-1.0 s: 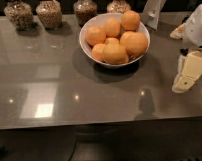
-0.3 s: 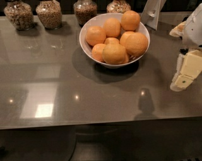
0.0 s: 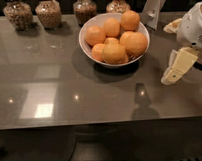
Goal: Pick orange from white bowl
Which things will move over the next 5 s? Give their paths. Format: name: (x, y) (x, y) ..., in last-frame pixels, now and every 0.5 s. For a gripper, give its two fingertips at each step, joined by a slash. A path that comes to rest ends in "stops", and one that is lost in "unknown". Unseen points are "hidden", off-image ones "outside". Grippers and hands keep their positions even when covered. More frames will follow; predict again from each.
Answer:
large orange: (137, 44) (137, 44) (137, 44) (137, 44) (137, 44) (137, 44) (137, 44) (137, 44) (137, 44) (136, 40) (135, 36)
robot gripper with cream fingers: (165, 82)/(165, 29) (153, 72)/(157, 23) (141, 60)/(151, 15) (140, 59)/(150, 15) (134, 57)/(150, 14) (132, 54)/(145, 21) (131, 55)/(143, 25) (130, 55)/(140, 29) (129, 55)/(138, 32) (129, 52)/(137, 28) (128, 49)/(137, 25)

